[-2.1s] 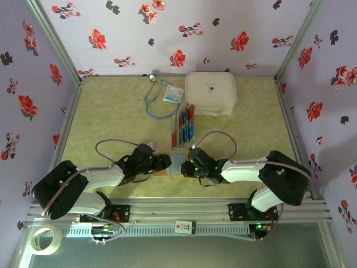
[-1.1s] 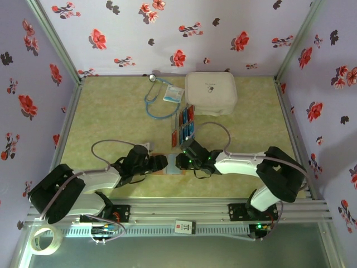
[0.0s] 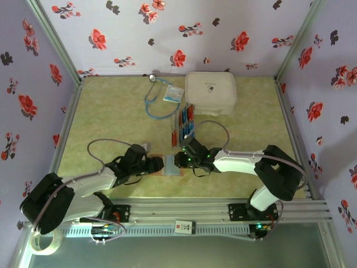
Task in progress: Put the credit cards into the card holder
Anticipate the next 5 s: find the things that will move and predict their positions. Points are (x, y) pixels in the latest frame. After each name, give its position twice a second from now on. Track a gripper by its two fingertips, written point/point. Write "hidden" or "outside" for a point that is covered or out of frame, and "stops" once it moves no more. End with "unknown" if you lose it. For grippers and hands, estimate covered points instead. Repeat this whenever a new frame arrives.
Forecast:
robot's right gripper: (177, 160)/(180, 160) (179, 153)/(182, 153) (179, 149)/(181, 149) (177, 150)/(180, 150) (174, 163)/(178, 163) (174, 164)/(177, 164) (171, 164)/(174, 164) (170, 159)/(173, 158) (173, 159)/(175, 159) (172, 161)/(174, 161) (170, 161)/(171, 161)

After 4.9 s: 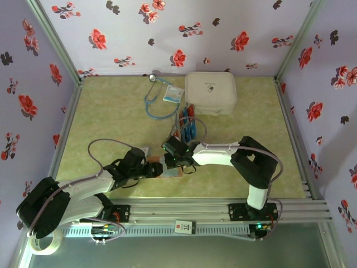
robot's left gripper: (153, 168)/(162, 168) (154, 168)/(164, 169) (154, 168)/(163, 170) (154, 168)/(163, 170) (154, 168)/(163, 170) (153, 167)/(164, 170) (138, 158)/(156, 160) (130, 157)/(149, 157) (133, 157)/(151, 156) (136, 160)/(155, 159) (140, 160)/(159, 160)
robot's right gripper: (170, 161)/(171, 161) (169, 161)/(170, 161) (168, 161)/(171, 161) (168, 159)/(173, 159) (168, 161)/(174, 161) (164, 160)/(169, 159) (160, 159)/(165, 159) (149, 161)/(157, 160) (160, 157)/(170, 156) (183, 162)/(193, 161) (191, 162)/(191, 162)

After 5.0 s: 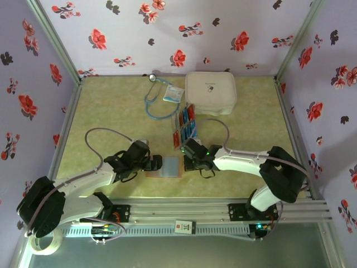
brown card holder with clear sleeves: (165, 167) (177, 166) stops
robot's right gripper: (190, 162)/(190, 162) (200, 160)/(205, 160) (187, 136)/(196, 136) (180, 134)/(186, 132) (182, 135)/(186, 133) (181, 135)/(185, 134) (180, 135)/(182, 134) (179, 137)/(182, 136) (180, 136)/(182, 136) (181, 134)/(182, 134) (182, 132)/(182, 132)

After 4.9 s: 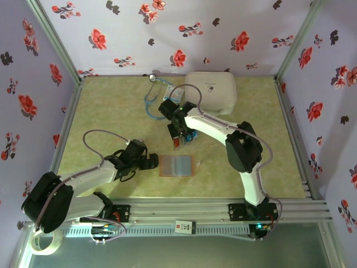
blue credit card: (181, 134) (181, 127) (185, 150) (186, 161) (185, 163) (183, 164) (181, 164) (179, 164) stops
robot's left gripper: (136, 161)/(155, 159) (137, 161)/(155, 159) (142, 160)/(161, 161) (142, 160)/(162, 163) (144, 160)/(163, 164) (143, 161)/(163, 165) stops
robot's right gripper: (182, 134)/(182, 134) (185, 127)/(185, 127) (191, 156)/(191, 156) (190, 161)/(190, 161) (189, 162)/(189, 162) (186, 164)/(186, 164) (184, 163)/(184, 163) (183, 163)/(183, 163) stops

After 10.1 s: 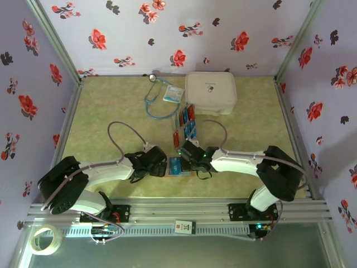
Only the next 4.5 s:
blue credit card: (175, 166) (175, 166) (175, 166) (173, 166) (170, 166) stops
robot's right gripper: (187, 163)/(187, 163) (186, 162)/(186, 162) (182, 162)/(182, 162) (180, 163)/(180, 163) (177, 162)/(177, 162) (174, 161)/(174, 161) (176, 162)/(176, 162) (176, 164)/(176, 164) stops

